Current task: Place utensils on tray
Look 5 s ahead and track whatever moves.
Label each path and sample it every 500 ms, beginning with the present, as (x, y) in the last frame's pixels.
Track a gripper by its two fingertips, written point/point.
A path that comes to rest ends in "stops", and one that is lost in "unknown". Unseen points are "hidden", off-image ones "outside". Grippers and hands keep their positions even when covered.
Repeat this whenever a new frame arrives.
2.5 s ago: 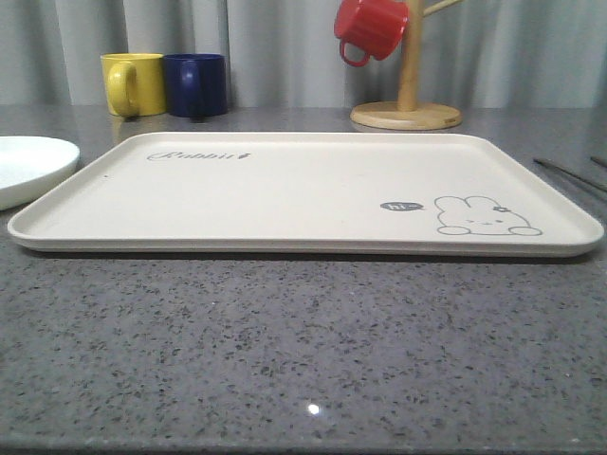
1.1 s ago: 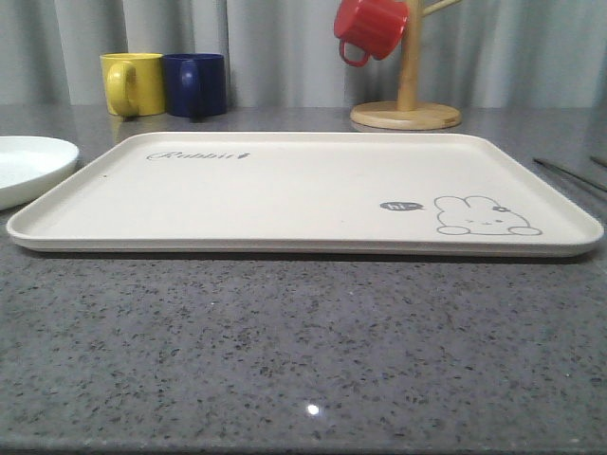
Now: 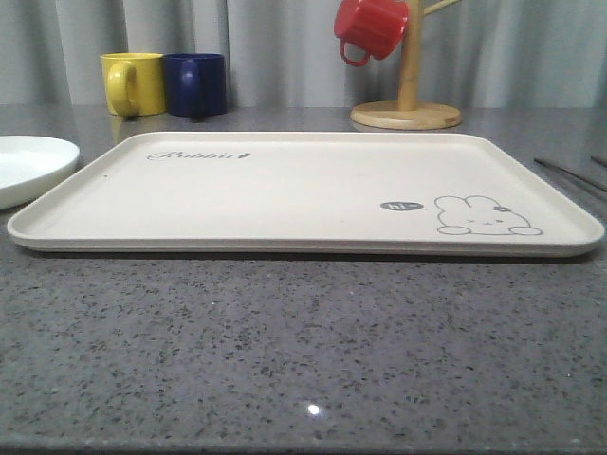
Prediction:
white round plate: (32, 171) (32, 171) (31, 171) (29, 171) (27, 113) (89, 59) (182, 109) (210, 167) (212, 178) stops
robot's left gripper: outside outside outside outside outside outside (68, 33)/(70, 33) (81, 77)/(83, 76) (63, 68)/(103, 58) outside outside

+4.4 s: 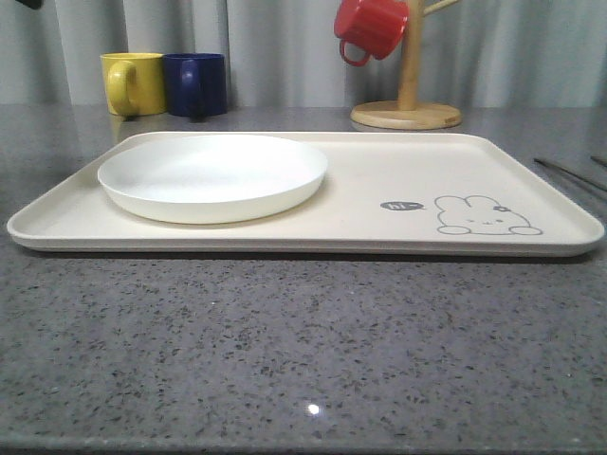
metal fork: (575, 175) (575, 175) (575, 175) (575, 175) (575, 175) (575, 175) (575, 175) (575, 175) (575, 175) (569, 126) (470, 127)
robot's right gripper: outside outside outside outside outside outside outside (589, 117)/outside (572, 173)/outside (583, 140)/(591, 140) (446, 79)/(453, 81)

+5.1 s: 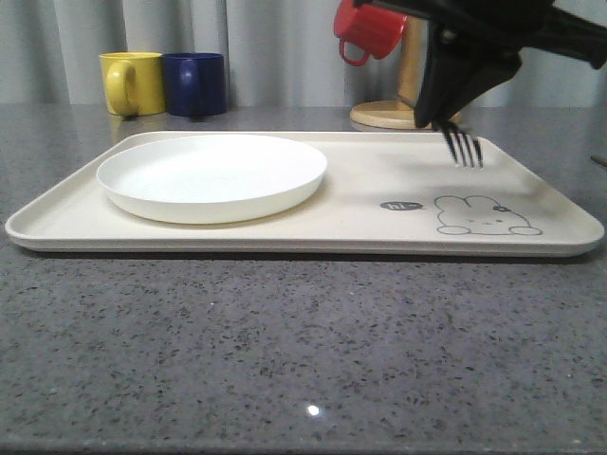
metal fork: (446, 131) (392, 187) (388, 196) stops
pair of metal chopsticks: (599, 161) (599, 161) (599, 161) (599, 161) (599, 161) (599, 161) (599, 161) (601, 160) (584, 99) (523, 129) (451, 186)
robot's right gripper: (422, 95)/(429, 97) (371, 153)/(378, 154) (365, 164)/(379, 168) (355, 118)/(399, 130) (572, 38)/outside outside outside outside outside (455, 101)/(467, 103) (417, 164)/(429, 166)

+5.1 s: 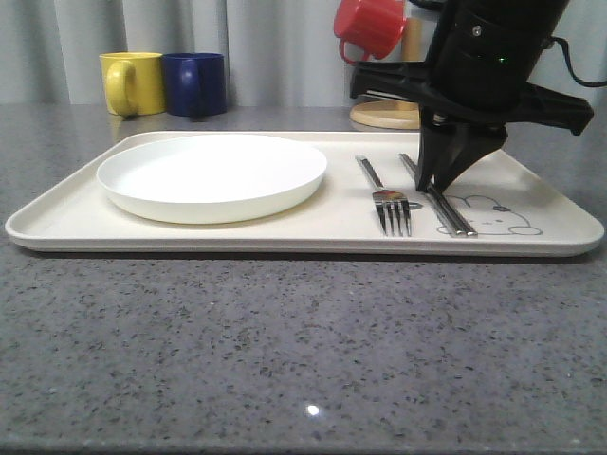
metal spoon: hidden hidden hidden hidden hidden hidden hidden (528, 136) (500, 183) (493, 198) (493, 198)
robot's right gripper: (415, 164)/(427, 167) (401, 150)/(444, 159) (597, 87)/outside outside outside outside outside (499, 97)/(506, 98) (470, 157)/(477, 157) (454, 162)/(492, 166) (515, 66)/(560, 71)

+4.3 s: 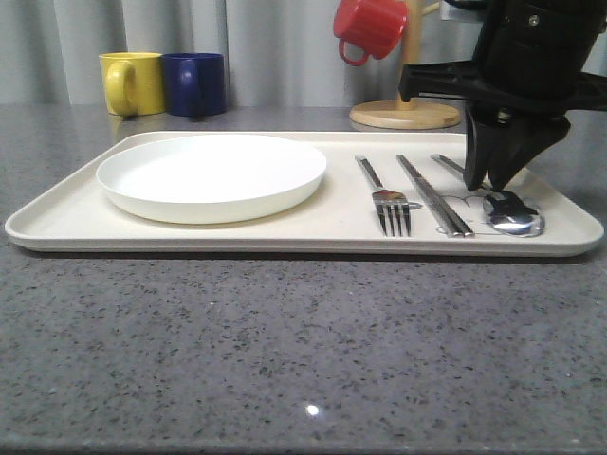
robot's right gripper: (463, 163)/(482, 165) (461, 126)/(503, 131) outside outside outside outside outside outside outside outside outside

